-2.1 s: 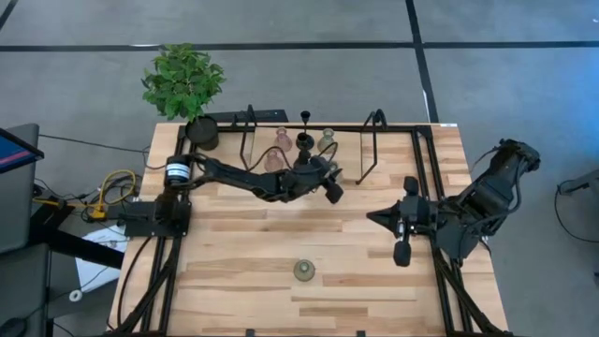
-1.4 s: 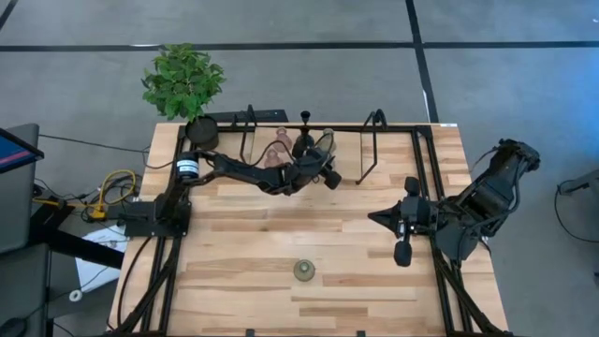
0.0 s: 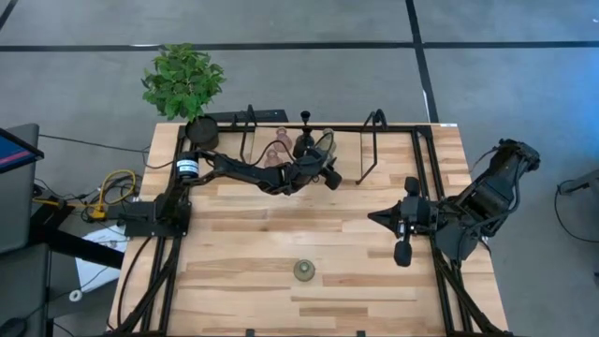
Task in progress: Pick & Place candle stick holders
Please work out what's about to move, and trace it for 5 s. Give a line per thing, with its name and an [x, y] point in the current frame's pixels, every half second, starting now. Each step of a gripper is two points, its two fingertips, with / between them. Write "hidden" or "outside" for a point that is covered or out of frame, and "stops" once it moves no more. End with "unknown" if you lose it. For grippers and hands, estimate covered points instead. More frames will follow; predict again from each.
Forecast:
left gripper: [333, 154]/[336, 157] [336, 156]/[339, 160] [338, 158]/[341, 162] [339, 157]/[342, 160] [340, 152]/[343, 155] [339, 151]/[343, 154] [338, 151]/[343, 155] [335, 139]/[342, 147] [334, 141]/[343, 152] [317, 172]/[321, 180] [285, 213]/[285, 214]
right gripper: [368, 214]/[368, 216] [368, 215]/[368, 217] [368, 215]/[368, 217] [368, 215]/[368, 217] [368, 215]/[368, 217] [368, 215]/[368, 217] [368, 215]/[368, 217] [368, 215]/[368, 217] [368, 215]/[368, 217] [360, 222]/[360, 224] [348, 233]/[348, 235]

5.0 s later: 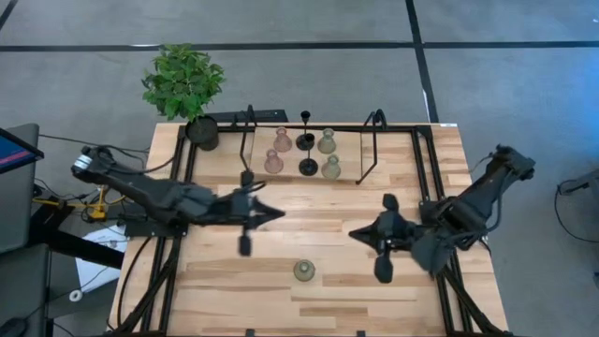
left gripper: [285, 213]/[285, 214] [275, 224]/[275, 225] [265, 235]/[265, 236] [257, 243]/[257, 245] stops
right gripper: [348, 233]/[348, 235] [339, 239]/[339, 242] [330, 246]/[330, 248] [322, 251]/[322, 253] [317, 249]/[317, 252] [315, 247]/[315, 250] [310, 253]/[311, 256] [296, 258]/[297, 260] [292, 239]/[292, 241] [299, 250]/[299, 252] [299, 256]/[301, 259]

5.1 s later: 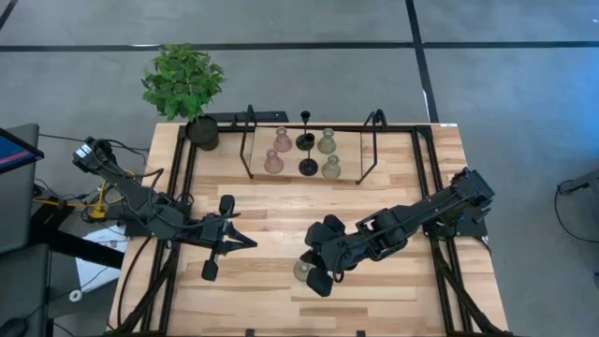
green glass candle holder: [304, 270] [304, 270] [304, 270] [304, 270] [304, 270] hidden hidden [304, 270] [304, 265] [316, 230] [336, 175]
right gripper: [299, 257]/[301, 260] [300, 263]/[304, 267] [303, 258]/[310, 268] [300, 257]/[309, 268] [299, 261]/[310, 271] [300, 262]/[309, 271] [300, 263]/[309, 270] [301, 263]/[309, 270] [300, 258]/[308, 265] [314, 222]/[322, 228] [335, 166]/[342, 172]

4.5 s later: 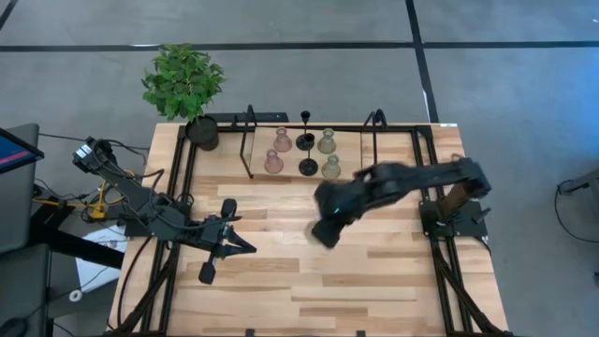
green glass candle holder: [316, 230] [336, 175] [347, 143] [347, 144] [346, 144] [346, 142] [346, 141] [347, 146] [345, 149] stops
right gripper: [314, 222]/[322, 228] [335, 166]/[342, 172] [346, 134]/[353, 139] [344, 135]/[351, 139] [343, 134]/[351, 138] [343, 133]/[351, 137] [343, 132]/[351, 136] [343, 136]/[351, 140] [340, 139]/[350, 144] [336, 128]/[347, 134] [335, 119]/[346, 126]

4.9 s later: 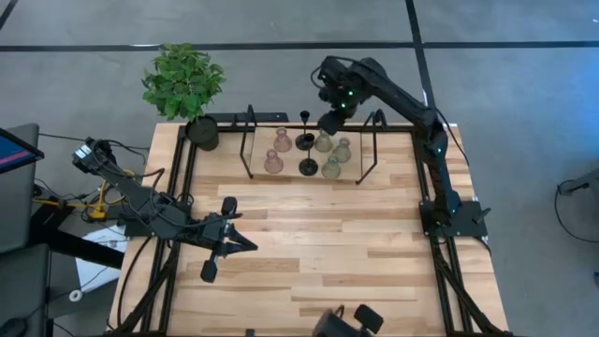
left gripper: [257, 247]/[257, 249] [248, 237]/[248, 239] [238, 227]/[238, 229] [237, 226]/[237, 228] [237, 226]/[237, 227] [237, 226]/[237, 227] [237, 223]/[237, 225] [236, 218]/[236, 220] [236, 213]/[236, 215] stops
right gripper: [332, 116]/[344, 124] [344, 131]/[351, 136] [357, 146]/[358, 148] [373, 153]/[373, 155] [405, 149]/[405, 151] [385, 168]/[385, 170] [382, 185]/[382, 187] [375, 188]/[375, 190] [370, 192]/[370, 194] [369, 201]/[369, 202] [366, 209]/[366, 211]

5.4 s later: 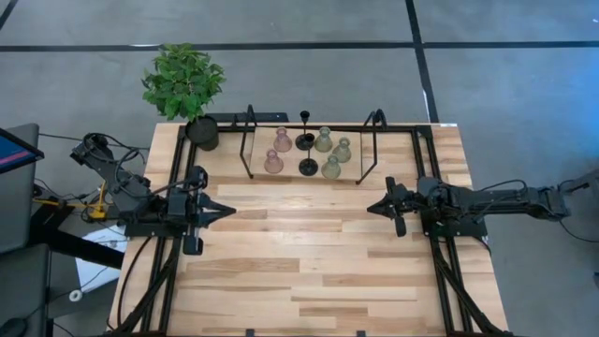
left gripper: [236, 210]/[236, 212] [237, 206]/[237, 208] [237, 206]/[237, 208] [237, 206]/[237, 208] [237, 206]/[237, 208] [237, 206]/[237, 208] [235, 206]/[235, 208] [223, 203]/[223, 205] [212, 184]/[212, 186] [191, 166]/[191, 168] [183, 167]/[183, 168]
right gripper: [366, 209]/[366, 211] [367, 212]/[367, 213] [367, 204]/[367, 206] [367, 202]/[367, 204] [368, 200]/[368, 202] [375, 192]/[375, 194] stops

